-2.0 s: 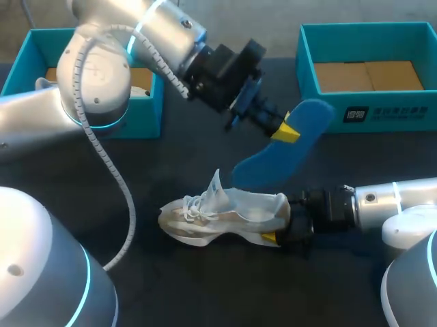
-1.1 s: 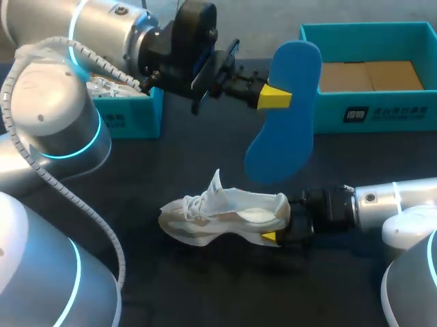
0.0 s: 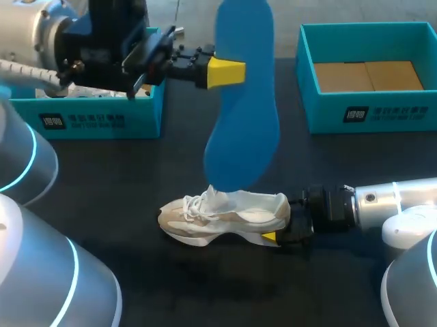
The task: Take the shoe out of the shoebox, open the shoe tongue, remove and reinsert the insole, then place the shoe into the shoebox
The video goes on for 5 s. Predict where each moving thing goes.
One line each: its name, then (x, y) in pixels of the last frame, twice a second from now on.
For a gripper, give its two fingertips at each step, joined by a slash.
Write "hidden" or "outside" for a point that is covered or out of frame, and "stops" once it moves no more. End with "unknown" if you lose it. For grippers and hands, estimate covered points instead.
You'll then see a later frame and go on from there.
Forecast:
blue and black insole: (242, 95) (231, 95) (224, 94) stops
robot's left gripper: (243, 71)/(243, 73) (233, 70)/(233, 72) (223, 63)/(222, 64) stops
robot's right gripper: (261, 235)/(262, 208) (261, 235)/(262, 208) (261, 235)/(262, 208) (262, 238)/(263, 206) (273, 235)/(274, 203) (285, 228)/(284, 196) (278, 218)/(277, 186) (272, 221)/(271, 189) (268, 222)/(268, 190) (262, 214)/(261, 182) (253, 205)/(252, 174)

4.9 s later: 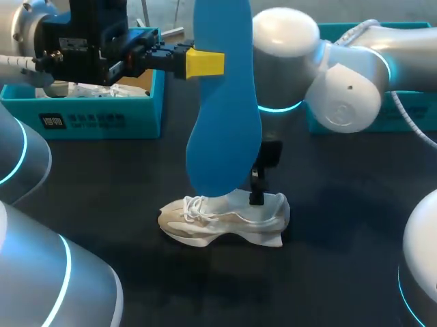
white and beige sneaker: (226, 217) (226, 217) (226, 217) (225, 218) (226, 215) (227, 210) (222, 208) (225, 204) (227, 204) (230, 205) (234, 206)
robot's right gripper: (255, 205)/(253, 174) (249, 211)/(249, 180) (247, 204)/(247, 191) (246, 201)/(246, 200) (248, 198)/(248, 197) (250, 194)/(250, 193) (242, 195)/(243, 194) (247, 200)/(249, 200) (241, 207)/(243, 207) (244, 213)/(246, 213) (250, 214)/(251, 214)

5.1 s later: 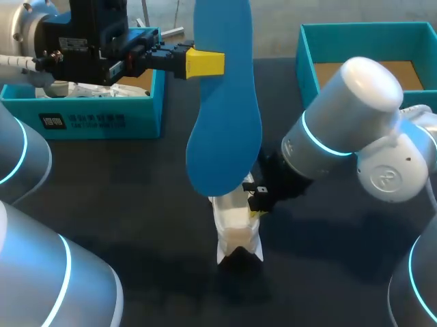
blue and black insole: (224, 92) (224, 92) (224, 92) (224, 92) (224, 92) (224, 92) (224, 92) (224, 92) (223, 86) (220, 77) (214, 67)
robot's left gripper: (224, 63)/(223, 64) (224, 63)/(223, 64) (224, 63)/(223, 64) (224, 63)/(223, 64) (224, 63)/(223, 64) (223, 63)/(223, 64) (224, 63)/(223, 64) (224, 63)/(223, 64) (223, 60)/(222, 61) (217, 58)/(216, 60) (210, 60)/(209, 63)
robot's right gripper: (251, 214)/(252, 214) (250, 217)/(251, 217) (247, 221)/(248, 221) (238, 221)/(257, 223) (225, 204)/(255, 206) (246, 208)/(270, 214) (258, 177)/(274, 192) (274, 158)/(291, 175) (279, 157)/(296, 174) stops

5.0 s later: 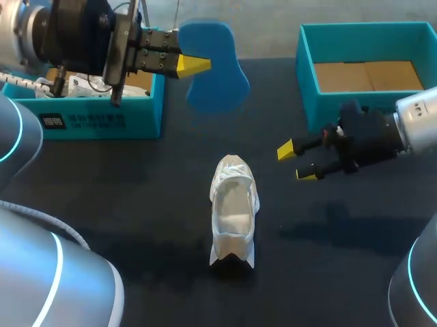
blue and black insole: (214, 67) (214, 64) (219, 97) (216, 104) (214, 114) (212, 124) (213, 140) (224, 149) stops
robot's left gripper: (210, 60)/(209, 63) (208, 65)/(208, 68) (215, 101)/(214, 103) (212, 107)/(212, 109) (210, 123)/(210, 124) (204, 143)/(205, 144) (209, 156)/(209, 157) (220, 163)/(220, 164) stops
robot's right gripper: (279, 157)/(296, 174) (279, 157)/(296, 174) (279, 157)/(296, 174) (279, 157)/(296, 174) (279, 157)/(296, 174) (279, 157)/(297, 174) (279, 157)/(297, 174) (279, 157)/(297, 174) (280, 157)/(297, 173) (257, 140)/(284, 159) (233, 124)/(271, 139)

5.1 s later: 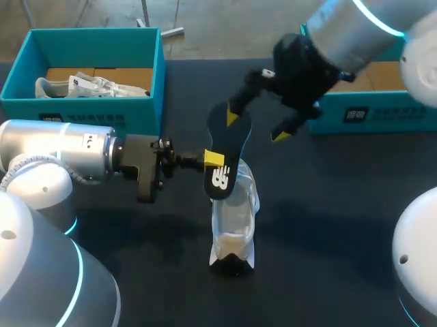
robot's right gripper: (228, 123)/(268, 136) (200, 120)/(245, 129) (191, 123)/(238, 124) (188, 122)/(235, 122) (209, 123)/(257, 126) (223, 121)/(268, 130) (230, 123)/(270, 138) (238, 129)/(271, 148) (243, 127)/(267, 150) (247, 128)/(267, 153) (247, 129)/(267, 153)

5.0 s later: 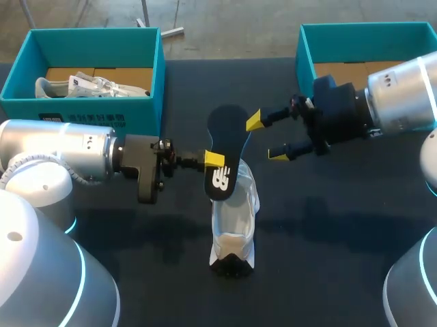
robot's left gripper: (223, 163)/(223, 163) (222, 166)/(222, 167) (228, 167)/(228, 168) (231, 165)/(231, 166) (232, 166)/(232, 166) (233, 167)/(233, 168) (233, 169)/(233, 169) (231, 169)/(231, 170) stops
robot's right gripper: (247, 129)/(267, 153) (247, 130)/(267, 154) (236, 132)/(253, 156) (234, 136)/(242, 154) (235, 141)/(239, 153) (234, 143)/(237, 152) (235, 145)/(236, 151) (236, 146)/(237, 152) (239, 148)/(240, 154) (238, 150)/(238, 150) (236, 147)/(237, 155)

